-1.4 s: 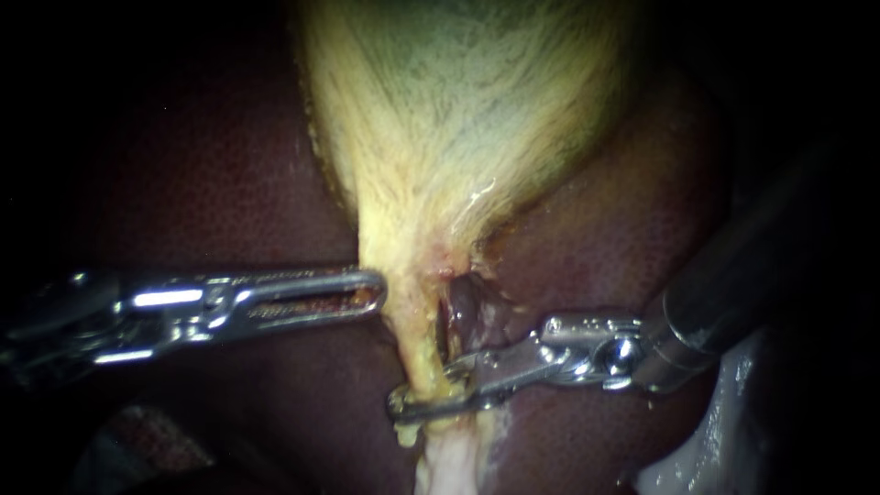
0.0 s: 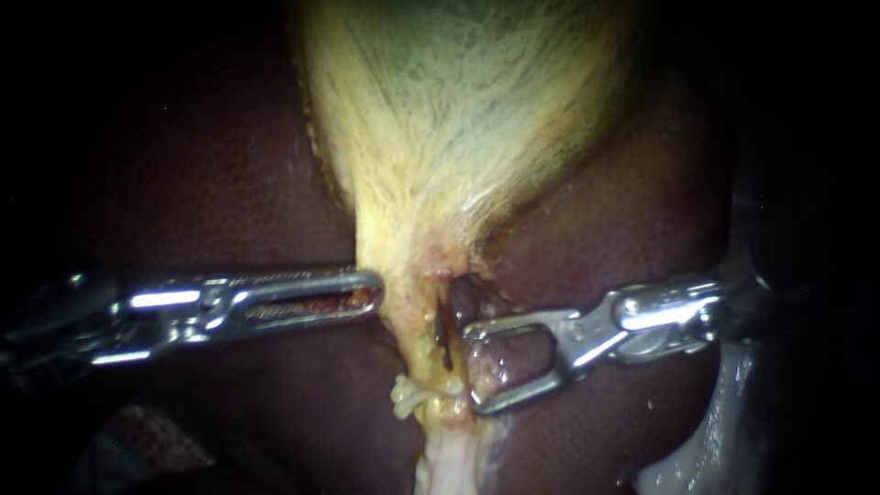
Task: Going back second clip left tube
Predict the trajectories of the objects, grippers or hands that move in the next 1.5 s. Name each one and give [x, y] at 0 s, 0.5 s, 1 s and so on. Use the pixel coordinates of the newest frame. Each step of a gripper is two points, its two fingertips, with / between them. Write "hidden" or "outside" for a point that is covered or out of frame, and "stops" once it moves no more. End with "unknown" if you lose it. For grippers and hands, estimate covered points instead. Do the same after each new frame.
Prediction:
left gripper: [382, 286]/[381, 298] [385, 280]/[384, 292] [407, 273]/[406, 285] [428, 268]/[426, 281]
right gripper: [467, 331]/[474, 406] [514, 301]/[525, 380] [531, 289]/[544, 372] [531, 290]/[543, 374]

